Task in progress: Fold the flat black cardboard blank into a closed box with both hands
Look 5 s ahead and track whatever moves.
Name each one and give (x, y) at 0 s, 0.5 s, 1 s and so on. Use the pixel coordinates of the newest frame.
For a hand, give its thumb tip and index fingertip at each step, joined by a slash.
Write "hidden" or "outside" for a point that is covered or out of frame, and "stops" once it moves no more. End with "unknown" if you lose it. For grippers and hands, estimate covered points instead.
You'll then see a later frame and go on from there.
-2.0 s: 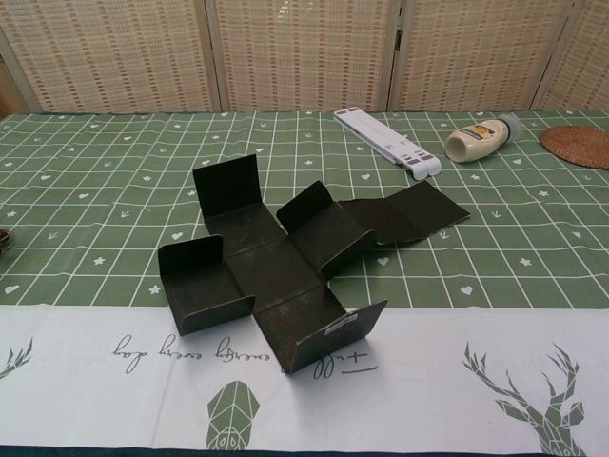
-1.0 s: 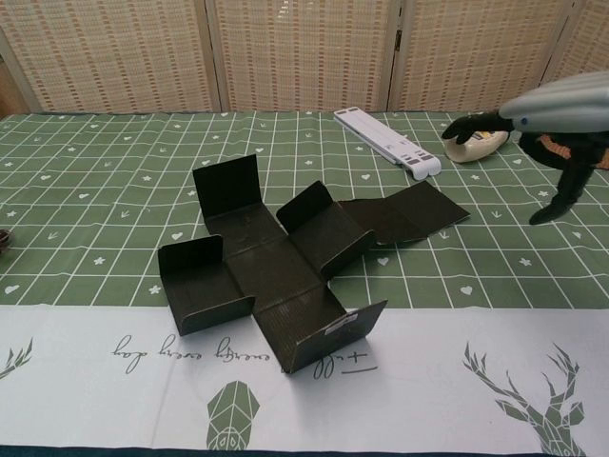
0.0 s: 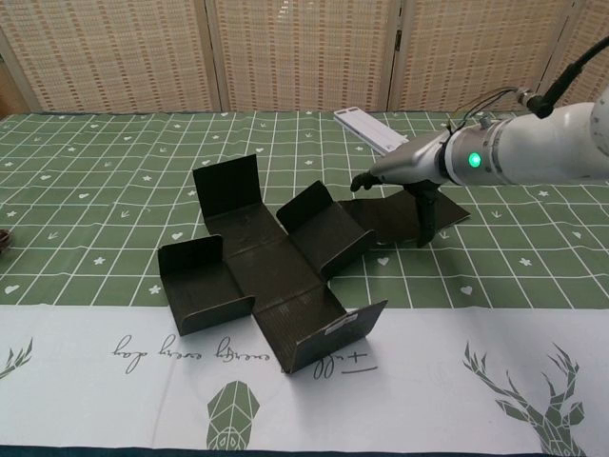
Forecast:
black cardboard box: (293, 258) (293, 259) (291, 258) (289, 252) (287, 247) (286, 244) (289, 244) (293, 252) (297, 261) (301, 269) (303, 274)
left robot hand: outside outside outside outside (113, 257)/(169, 166) (134, 264)/(189, 173) (167, 272)/(222, 176) (195, 278)/(247, 167) (225, 280)/(260, 170) (234, 293)/(270, 188) (237, 306)/(276, 203)
right robot hand: (421, 245)/(352, 189) (409, 250)/(343, 195) (402, 248)/(342, 192) (398, 242)/(344, 183) (392, 239)/(340, 176) (388, 237)/(337, 172) (385, 238)/(335, 173) (383, 241)/(326, 182) (381, 240)/(312, 187) (385, 235)/(305, 191) (385, 232)/(301, 194)

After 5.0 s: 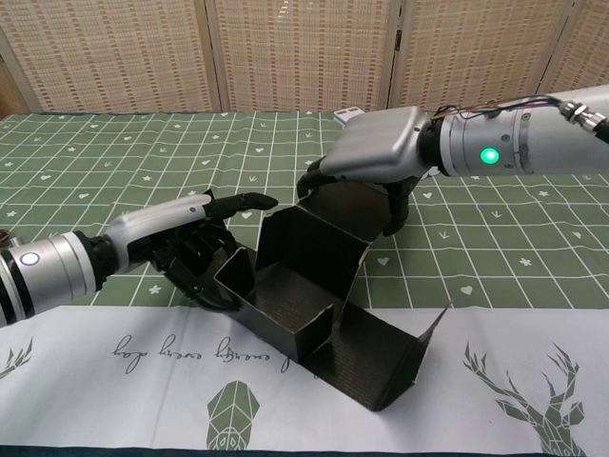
black cardboard box: (303, 274) (308, 278) (310, 281) (308, 283) (304, 287) (295, 289) (295, 287) (297, 278) (298, 265) (289, 255) (266, 216)
left robot hand: (237, 306)/(276, 203) (241, 310)/(280, 212) (241, 316)/(280, 219) (243, 324)/(275, 226) (239, 329)/(267, 238) (239, 331)/(264, 246) (241, 332)/(261, 245) (238, 330)/(258, 241) (231, 319)/(253, 233) (218, 298)/(244, 220) (195, 254)/(223, 187)
right robot hand: (385, 232)/(301, 194) (390, 234)/(301, 198) (390, 233)/(298, 199) (383, 230)/(289, 199) (367, 225)/(270, 203) (346, 223)/(250, 203) (340, 228)/(230, 193) (338, 222)/(234, 183) (335, 212)/(236, 150) (350, 181)/(266, 96) (404, 145)/(332, 33)

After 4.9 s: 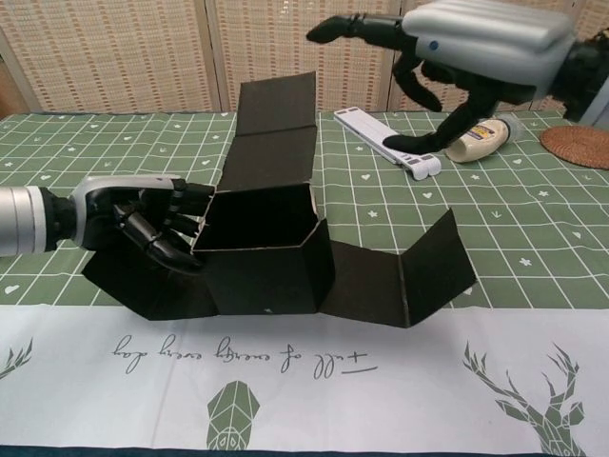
black cardboard box: (271, 226) (247, 180) (237, 143) (230, 131) (228, 152) (228, 164) (237, 179) (252, 206) (262, 230) (263, 249) (261, 255)
left robot hand: (201, 267)/(228, 196) (174, 204)/(202, 152) (159, 154)/(187, 119) (146, 130)/(176, 105) (147, 167)/(187, 123) (156, 204)/(196, 148) (168, 226)/(205, 168) (182, 237)/(219, 170) (197, 259)/(236, 187) (207, 284)/(245, 210) (212, 288)/(251, 213)
right robot hand: (384, 142)/(307, 37) (484, 156)/(432, 17) (460, 173)/(424, 20) (410, 181)/(380, 19) (385, 180)/(335, 4) (383, 176)/(315, 0) (381, 177)/(316, 4) (362, 191)/(295, 28) (350, 248)/(266, 117) (332, 284)/(248, 193) (319, 287)/(247, 224)

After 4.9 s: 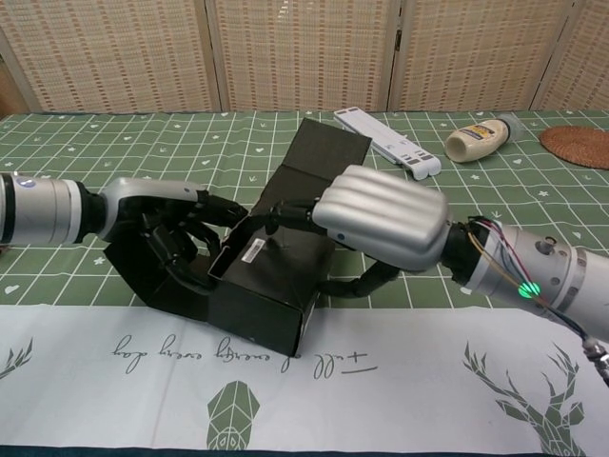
left robot hand: (212, 288)/(250, 214) (213, 288)/(252, 210) (217, 287)/(256, 210) (221, 287)/(259, 210) (226, 288)/(261, 214) (226, 291)/(260, 217) (226, 293)/(259, 218) (224, 294)/(257, 219) (224, 293)/(256, 216) (226, 285)/(257, 208) (213, 272)/(255, 188)
right robot hand: (319, 288)/(246, 223) (318, 286)/(247, 228) (320, 291)/(254, 233) (322, 296)/(259, 238) (324, 299)/(259, 244) (324, 302)/(260, 253) (322, 304)/(272, 268) (321, 303)/(282, 281) (321, 296)/(284, 273) (331, 286)/(282, 256) (364, 268)/(283, 218)

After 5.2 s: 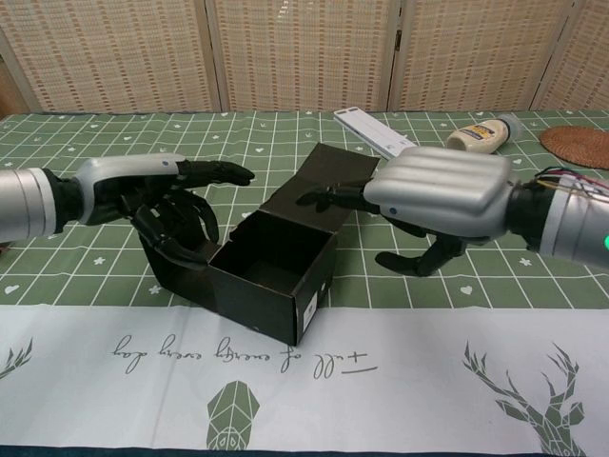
black cardboard box: (268, 252) (267, 250) (239, 244) (233, 243) (233, 243) (233, 243) (238, 210) (263, 156) (277, 131) (271, 143) (269, 157)
left robot hand: (206, 264)/(253, 177) (169, 232)/(213, 146) (145, 230)/(189, 142) (135, 226)/(180, 137) (132, 223)/(177, 132) (119, 214)/(163, 125) (97, 186)/(127, 91) (78, 166)/(85, 55) (107, 166)/(109, 33) (151, 170)/(165, 24) (166, 173)/(197, 19)
right robot hand: (377, 258)/(297, 202) (416, 288)/(348, 227) (346, 247)/(297, 194) (358, 282)/(312, 191) (330, 302)/(310, 210) (286, 306)/(280, 211) (282, 262)/(287, 186) (300, 205)/(318, 146) (316, 184)/(339, 132) (309, 198)/(332, 141) (297, 213)/(321, 149)

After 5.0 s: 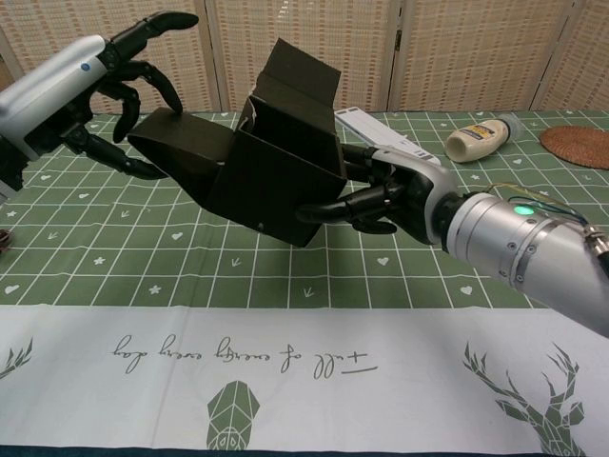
black cardboard box: (269, 157) (266, 169) (270, 179) (263, 185) (260, 189) (264, 194) (274, 211) (275, 229) (274, 233) (275, 236) (277, 237)
left robot hand: (166, 173)/(197, 19) (136, 185)/(168, 40) (140, 179)/(165, 33) (135, 189)/(168, 50) (155, 185)/(176, 46) (186, 213)/(220, 91) (215, 247)/(260, 154) (225, 278)/(274, 201) (227, 292)/(273, 214) (232, 298)/(275, 229) (234, 300)/(279, 240)
right robot hand: (297, 213)/(321, 149) (300, 222)/(321, 159) (300, 237)/(319, 170) (293, 242)/(313, 174) (288, 250)/(305, 177) (290, 252)/(304, 179) (295, 266)/(304, 194) (297, 284)/(302, 209) (297, 292)/(299, 213) (299, 296)/(300, 216) (300, 297)/(302, 216)

